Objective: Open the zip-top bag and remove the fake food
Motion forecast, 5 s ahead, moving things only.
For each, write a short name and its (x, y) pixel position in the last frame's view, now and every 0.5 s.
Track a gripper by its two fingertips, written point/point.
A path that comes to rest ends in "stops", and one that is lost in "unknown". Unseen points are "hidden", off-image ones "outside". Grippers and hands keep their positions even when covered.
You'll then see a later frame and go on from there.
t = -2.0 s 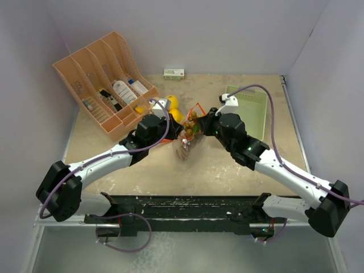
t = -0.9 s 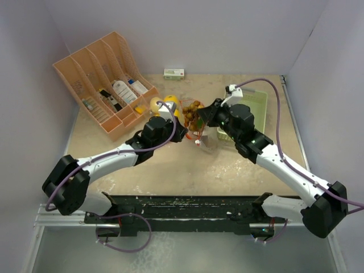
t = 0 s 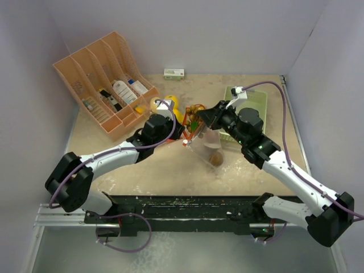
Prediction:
clear zip-top bag with orange zipper: (203, 138) (198, 130) (188, 116) (185, 115) (185, 116) (191, 122) stops
bunch of yellow-brown fake berries: (194, 118) (191, 112) (185, 105) (184, 106) (184, 110) hidden hidden hidden hidden hidden hidden
reddish round fake fruit: (211, 137) (211, 136) hidden hidden hidden (187, 104) stops
brown fake kiwi: (216, 158) (216, 157) hidden hidden hidden (205, 115) hidden hidden hidden (205, 115) (205, 115)
single small yellow berry: hidden hidden (187, 93) (187, 84) (189, 73) (193, 77) hidden (250, 174) hidden hidden hidden
robot's left gripper: (184, 127)/(184, 127) (175, 126)/(191, 128) (165, 119)/(182, 120) (165, 120)/(182, 122) (170, 128)/(187, 130) (169, 130)/(185, 132) (168, 128)/(178, 128) stops
robot's right gripper: (199, 111)/(200, 111) (195, 108)/(197, 108) (190, 96)/(191, 96) (186, 88)/(188, 88) (188, 74)/(189, 74) (191, 81)/(192, 81) (190, 111)/(195, 110) (181, 131)/(193, 127) (189, 135)/(200, 133) (188, 136)/(200, 133) (181, 144)/(192, 138)

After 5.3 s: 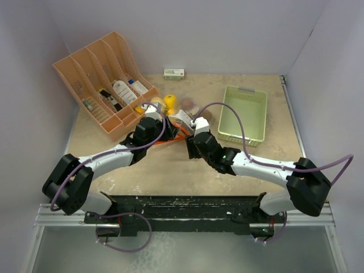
clear zip-top bag with orange zipper: (190, 123) (191, 122) (184, 123) (174, 127) (167, 128) (161, 130) (160, 134) (168, 143) (169, 145) stops
bunch of yellow-brown fake berries: hidden hidden (177, 118) (165, 119) (162, 124) (160, 128) (162, 135) (173, 144) (177, 146) (177, 147) (175, 148)
brown fake kiwi: (205, 115) (205, 115) hidden (192, 139) (175, 139) (158, 140) (148, 142) (152, 147) (153, 148) (155, 148) (156, 148)
robot's left gripper: (171, 129)/(178, 129) (171, 129)/(178, 129) (161, 123)/(177, 122) (149, 129)/(166, 127) (155, 134)/(163, 132) (154, 124)/(154, 124) (156, 119)/(156, 119) (168, 134)/(168, 134) (173, 133)/(173, 133) stops
robot's right gripper: (189, 147)/(199, 143) (190, 131)/(190, 131) (181, 116)/(181, 116) (172, 111)/(172, 111) (177, 112)/(177, 112) (169, 117)/(169, 117) (176, 143)/(176, 143) (189, 147)/(195, 146) (183, 144)/(185, 144) (169, 148)/(176, 146) (170, 149)/(171, 148)

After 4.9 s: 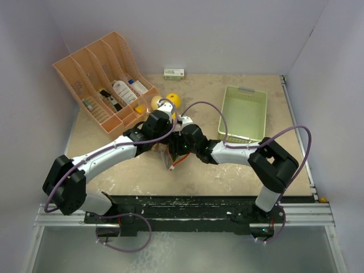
clear zip-top bag with orange zipper: (169, 147) (169, 146) (169, 147) (168, 150) (166, 152) (166, 151) (165, 150) (165, 149) (165, 149) (164, 151) (163, 152)
bunch of yellow-brown fake berries: (175, 148) (175, 148) (173, 148) (172, 152) (170, 155) (169, 155) hidden (166, 155) (164, 155) (162, 156) (160, 154)
brown fake kiwi: (156, 148) (155, 150) (154, 154) hidden hidden hidden hidden hidden hidden hidden (144, 158)
robot's left gripper: (172, 135)/(172, 135) (170, 135)/(171, 136) (160, 133)/(177, 136) (156, 140)/(166, 141) (154, 141)/(168, 142) (154, 141)/(167, 141) (159, 141)/(159, 141) (159, 140)/(159, 140) (159, 141)/(160, 141) (154, 140)/(157, 141) (146, 139)/(165, 139)
robot's right gripper: (168, 149)/(173, 148) (171, 148)/(171, 148) (178, 142)/(178, 142) (173, 149)/(181, 147) (167, 157)/(176, 154) (161, 160)/(173, 155) (162, 159)/(171, 155) (168, 157)/(168, 157) (160, 160)/(170, 156) (157, 160)/(160, 159) (166, 158)/(166, 158)

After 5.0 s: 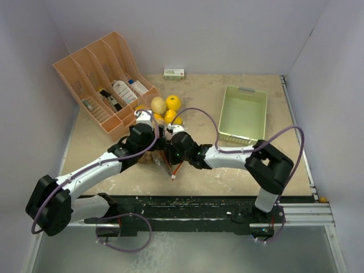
clear zip-top bag with orange zipper: (163, 153) (165, 146) (166, 146) (167, 146) (168, 146) (169, 147) (169, 147) (169, 147) (167, 148) (167, 145) (166, 140)
bunch of yellow-brown fake berries: (159, 155) (168, 144) (170, 145) (170, 147) (170, 147) (172, 145) (171, 146) (171, 148) (170, 148) (169, 146) (169, 142)
reddish round fake fruit: hidden (163, 133) (164, 133) (162, 132) (161, 131) (164, 133) (163, 132) (162, 131) (161, 131) (160, 128) (159, 124)
brown fake kiwi: (143, 158) (151, 158) (153, 158) (154, 158) (155, 158) (155, 158) (154, 158) (153, 158) (151, 158) hidden hidden
robot's left gripper: (147, 139)/(165, 139) (146, 142)/(158, 140) (144, 142)/(159, 140) (136, 146)/(154, 142) (137, 155)/(154, 150) (138, 137)/(155, 133) (139, 158)/(156, 153) (141, 151)/(157, 145) (139, 152)/(155, 146) (146, 158)/(157, 154) (148, 153)/(158, 148)
robot's right gripper: (165, 159)/(165, 159) (174, 150)/(174, 150) (175, 151)/(175, 151) (177, 148)/(177, 148) (177, 147)/(177, 147) (177, 148)/(177, 148) (177, 149)/(177, 149) (175, 148)/(175, 148) (173, 150)/(173, 150) (173, 147)/(173, 147) (176, 138)/(176, 138)

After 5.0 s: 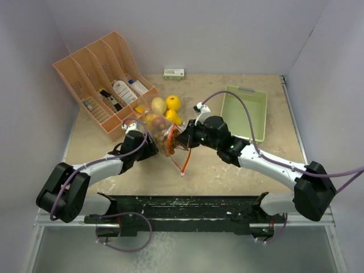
clear zip-top bag with orange zipper: (166, 139) (168, 138) (172, 135) (176, 135) stops
bunch of yellow-brown fake berries: (169, 142) (178, 150) (190, 162) (213, 181) (211, 182) (209, 183) (210, 178) (219, 153) (235, 122) (240, 118) (236, 120)
reddish round fake fruit: (159, 123) (163, 128) (169, 137) (168, 142) stops
robot's left gripper: (148, 153)/(158, 148) (147, 149)/(157, 145) (147, 146)/(157, 140) (146, 143)/(156, 136) (147, 142)/(157, 136) stops
robot's right gripper: (176, 138)/(176, 138) (188, 144)/(188, 144) (200, 159)/(200, 159) (211, 156)/(211, 156) (202, 164)/(219, 159) (204, 176)/(217, 172) (209, 168)/(214, 166) (221, 141)/(226, 140) (238, 108)/(244, 108) (241, 97)/(257, 98) (210, 141)/(211, 141)

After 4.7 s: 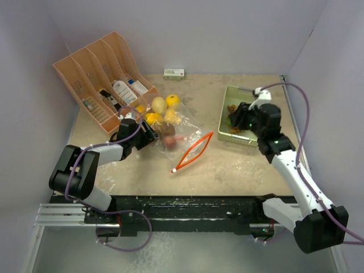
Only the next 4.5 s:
clear zip-top bag with orange zipper: (179, 136) (178, 136) (176, 132) (174, 127) (175, 129) (179, 132) stops
reddish round fake fruit: (169, 142) (169, 142) hidden hidden hidden (181, 137) (243, 132) hidden hidden (249, 134)
brown fake kiwi: (167, 129) (167, 129) (166, 129) (164, 129) (164, 129) (169, 130) (174, 131) stops
robot's left gripper: (149, 141)/(159, 135) (150, 141)/(159, 135) (151, 142)/(159, 136) (159, 142)/(164, 139) stops
robot's right gripper: (230, 115)/(238, 116) (197, 148)/(198, 147) (183, 139)/(184, 139) (166, 137)/(177, 135) (170, 144)/(179, 142) (191, 129)/(201, 127) (236, 121)/(247, 123) (236, 118)/(253, 122) (207, 140)/(210, 140) (194, 135)/(194, 135)

